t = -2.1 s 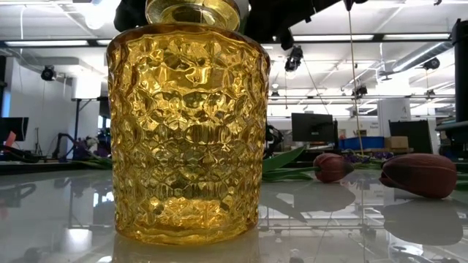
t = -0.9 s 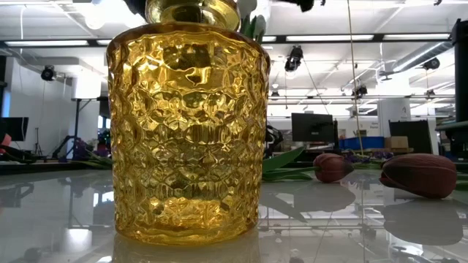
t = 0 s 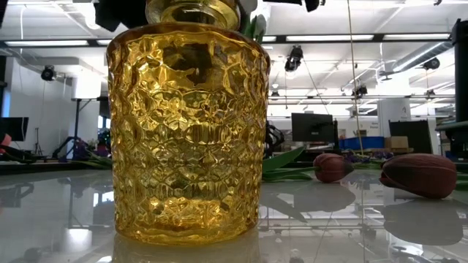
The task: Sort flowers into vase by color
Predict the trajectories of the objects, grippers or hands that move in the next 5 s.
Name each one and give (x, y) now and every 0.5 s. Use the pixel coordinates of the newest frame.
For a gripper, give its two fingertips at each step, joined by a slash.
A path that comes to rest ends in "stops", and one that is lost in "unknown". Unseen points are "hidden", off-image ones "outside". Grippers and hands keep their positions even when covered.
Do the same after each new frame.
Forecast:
dark red tulip: (285, 168) (285, 168) (285, 168) (286, 168) (287, 168) (290, 167) (263, 62) hidden hidden hidden (202, 14)
robot's left gripper: (254, 110)/(262, 107) (256, 124)/(265, 122) (256, 125)/(264, 123) (253, 133)/(259, 132) (243, 159)/(247, 160) (254, 188)/(258, 193) (261, 94)/(261, 94) outside outside outside outside
robot's right gripper: outside (249, 18)/(252, 21) (257, 18)/(260, 21) (269, 5)/(273, 14) (294, 4)/(295, 15) (297, 22)/(298, 31) (308, 27)/(308, 35) (316, 15)/(317, 25) (317, 8)/(319, 20) (320, 1)/(322, 16) outside/(343, 11)

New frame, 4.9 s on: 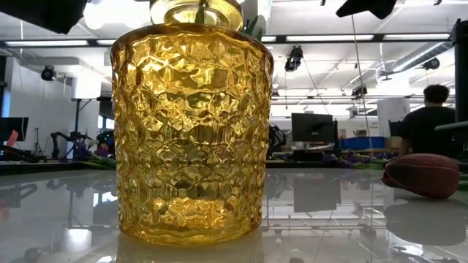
yellow glass vase: (192, 128) (187, 132) (199, 138) (207, 142) (205, 142) (204, 142) (227, 142) (251, 142) stops
dark red tulip: (203, 7) (201, 39) (211, 49) (234, 48) (242, 51) (238, 56) (255, 58) (273, 60) stops
dark red tulip: (426, 176) (426, 176) (426, 176) (426, 176) (435, 116) (450, 16) hidden hidden hidden (239, 42) (240, 54)
robot's left gripper: outside outside outside (227, 20)/(224, 9) (220, 45)/(215, 29) (170, 98)/(163, 85) (190, 151)/(186, 143) (192, 178)/(188, 177) (143, 135)/(138, 129) (146, 38)/(136, 15) (142, 20)/outside
robot's right gripper: outside/(339, 13) outside/(353, 20) (413, 14)/(390, 45) outside/(457, 134) outside (380, 18)/(379, 19) outside outside outside outside outside

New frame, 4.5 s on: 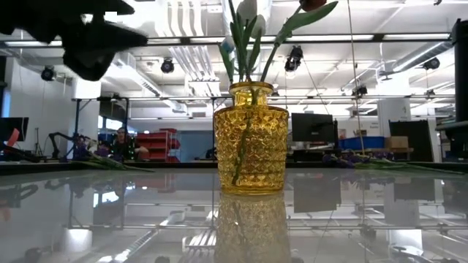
dark red tulip: (239, 42) (240, 54) (241, 66) stops
purple flower sprig: (379, 162) (379, 162) (379, 162) (379, 162) (379, 162) (379, 162) (369, 128) (352, 70) (342, 35) hidden hidden
robot's left gripper: (146, 38)/(136, 15) (142, 20)/outside (138, 39)/(136, 25) (147, 43)/(145, 28) (155, 36)/(155, 20) (156, 29)/(155, 11) (155, 22)/(151, 1) (161, 22)/outside (166, 17)/outside (172, 44)/(172, 29) (173, 63)/(174, 52)
robot's right gripper: outside outside outside (394, 81)/(398, 86) (400, 134)/(413, 132) (394, 156)/(410, 154) (396, 169)/(401, 169) (365, 117)/(365, 117) outside outside outside

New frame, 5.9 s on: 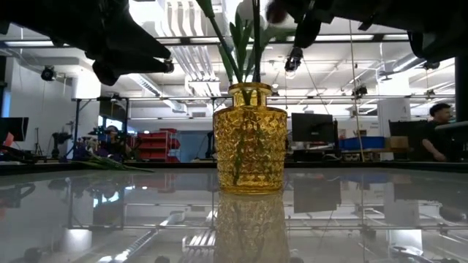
purple flower sprig: (257, 40) (257, 51) (257, 62) stops
purple flower sprig: (104, 159) (104, 159) (104, 159) (104, 159) (104, 159) (106, 156) (113, 151) (131, 92) (152, 18) hidden hidden
robot's left gripper: (167, 67)/(168, 56) (161, 71)/(165, 60) (147, 106)/(154, 99) (129, 133)/(141, 129) (105, 156)/(119, 154) (99, 172)/(120, 169) (119, 169)/(127, 169) (154, 113)/(154, 113) outside outside outside
robot's right gripper: outside (253, 4)/(253, 11) (278, 29)/(274, 45) (318, 3)/(308, 28) outside/(317, 19) outside/(333, 27) outside/(339, 26) outside/(349, 13) outside outside outside

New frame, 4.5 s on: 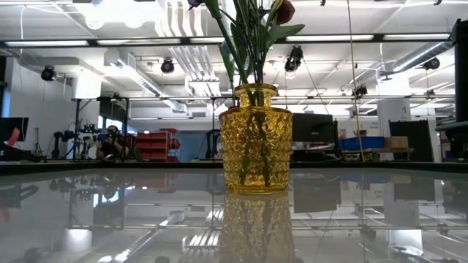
purple flower sprig: hidden hidden hidden hidden hidden hidden hidden hidden hidden (243, 27) (246, 40)

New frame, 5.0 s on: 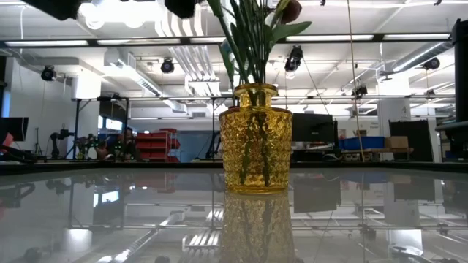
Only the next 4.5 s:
purple flower sprig: (246, 40) (246, 45) (244, 51) (242, 56) (241, 61) stops
robot's left gripper: outside outside outside (248, 21)/(248, 20) (233, 54)/(230, 43) (195, 63)/(184, 46) (173, 37)/(162, 14) (175, 38)/(170, 27) (143, 26)/(141, 19) (128, 30)/(124, 24)

